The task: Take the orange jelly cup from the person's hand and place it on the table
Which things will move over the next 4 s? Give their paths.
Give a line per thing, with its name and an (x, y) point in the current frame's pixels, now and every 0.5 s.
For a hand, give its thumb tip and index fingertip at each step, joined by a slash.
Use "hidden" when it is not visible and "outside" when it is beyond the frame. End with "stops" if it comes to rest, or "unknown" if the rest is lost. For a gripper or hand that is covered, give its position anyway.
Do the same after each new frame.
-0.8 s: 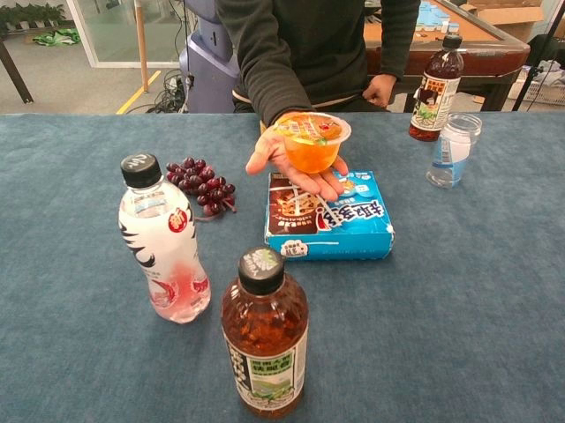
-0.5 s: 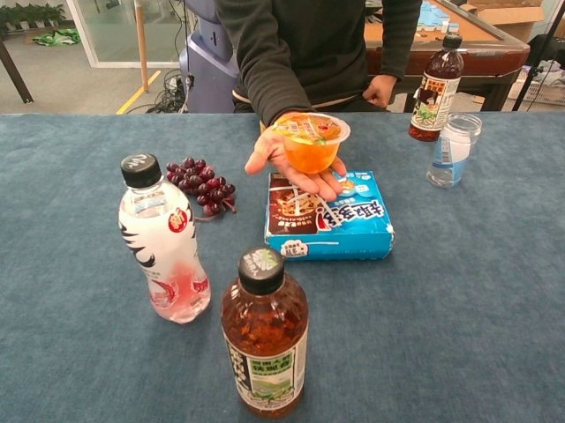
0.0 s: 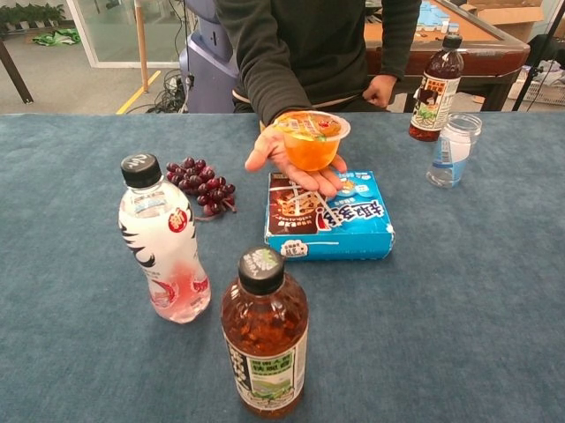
orange jelly cup: (312, 139) (312, 139) (312, 139) (312, 139) (332, 119) (410, 135) (467, 165) (464, 199) (456, 197)
robot hand: outside outside (343, 152)/(310, 78) (304, 155)/(275, 114) (315, 134)/(295, 93) (395, 149)/(375, 111) (453, 179)/(432, 147) (456, 206)/(430, 158) (493, 167)/(459, 101)
human hand on the left: (248, 167)/(315, 188) (248, 167)/(315, 187) (248, 168)/(315, 187) (249, 168)/(315, 187) (248, 166)/(315, 179) stops

